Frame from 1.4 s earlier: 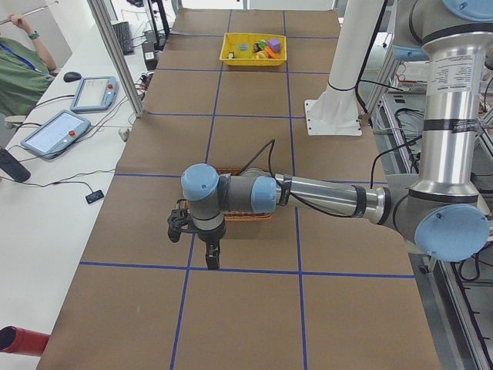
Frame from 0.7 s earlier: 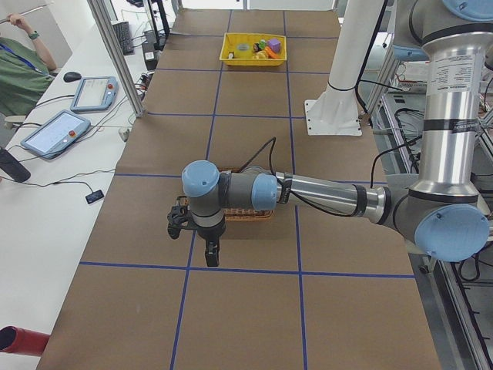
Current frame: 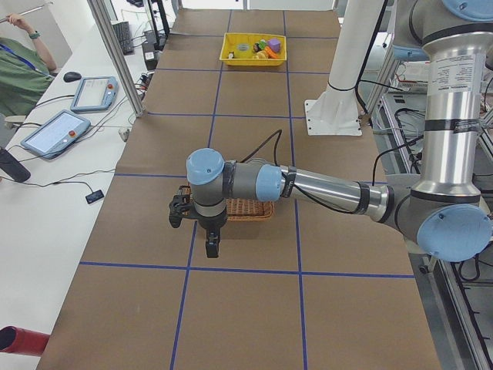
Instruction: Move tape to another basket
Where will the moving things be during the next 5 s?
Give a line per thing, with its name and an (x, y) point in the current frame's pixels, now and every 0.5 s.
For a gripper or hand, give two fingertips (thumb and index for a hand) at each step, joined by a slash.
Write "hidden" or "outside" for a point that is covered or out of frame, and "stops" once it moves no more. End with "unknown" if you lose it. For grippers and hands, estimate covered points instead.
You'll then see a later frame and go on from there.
yellow tape roll: (243, 51) (243, 51) (243, 51) (243, 51) (243, 51) (243, 51) (243, 51) (243, 51) (243, 51) (242, 50) (234, 42)
robot's left gripper: (215, 256)/(218, 229) (215, 253)/(218, 227) (218, 247)/(221, 221) (214, 242)/(219, 217) (213, 240)/(217, 214) (213, 239)/(217, 214) (212, 240)/(218, 214) (212, 239)/(218, 214) (212, 240)/(217, 214) (211, 240)/(217, 215) (209, 237)/(215, 212)
robot's right gripper: (239, 5)/outside (238, 4)/outside (235, 6)/outside (232, 18)/(229, 12) (234, 29)/(230, 24) (238, 38)/(233, 33) (242, 44)/(236, 39) (243, 49)/(237, 44) (243, 50)/(238, 45) (241, 51)/(240, 50) (236, 43)/(235, 42)

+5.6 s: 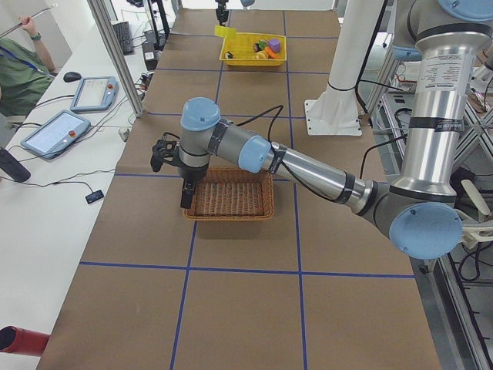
yellow tape roll: (225, 32) (227, 34) (229, 36) (237, 37) (252, 38) (262, 38) (269, 39) (271, 40) (271, 42) (270, 44) (268, 47)
hand on the left: outside outside outside outside outside outside (15, 63)/(22, 66) (27, 69)/(34, 73) (19, 74)/(28, 79) stops
robot's left gripper: (188, 209)/(194, 185) (181, 171)/(183, 147) (199, 123)/(196, 100) (226, 90)/(218, 68) (246, 64)/(237, 43) (258, 53)/(248, 32) (265, 47)/(256, 28) (268, 44)/(259, 25) (268, 40)/(260, 24) (274, 39)/(272, 34) (274, 41)/(272, 36)
robot's right gripper: (226, 34)/(225, 33) (218, 40)/(218, 40) (225, 45)/(225, 47) (237, 44)/(238, 47) (256, 47)/(256, 50) (267, 47)/(267, 51) (269, 49)/(270, 53) (271, 51)/(272, 55) (271, 52)/(272, 56) (266, 44)/(269, 58) (264, 43)/(268, 58)

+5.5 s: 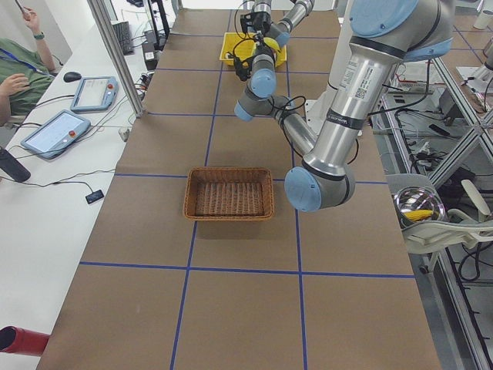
yellow tape roll: (267, 49) (235, 88) (212, 123) (214, 149) (216, 176) (222, 188) (221, 192) stops
robot's left gripper: (254, 52)/(252, 47) (229, 82)/(228, 77) (215, 118)/(215, 112) (213, 144)/(213, 139) (218, 167)/(219, 163) (225, 181)/(225, 177) (217, 193)/(221, 180) (204, 204)/(212, 187) (185, 235)/(198, 214) (188, 257)/(201, 233) (200, 280)/(211, 253)
robot's right gripper: (250, 38)/(252, 52) (223, 34)/(224, 43) (208, 32)/(208, 32) (210, 29)/(208, 23) (221, 27)/(217, 19) (227, 27)/(224, 19) (230, 25)/(226, 17) (233, 19)/(231, 12) (238, 12)/(235, 5) (240, 8)/(238, 1) (242, 7)/(241, 2)

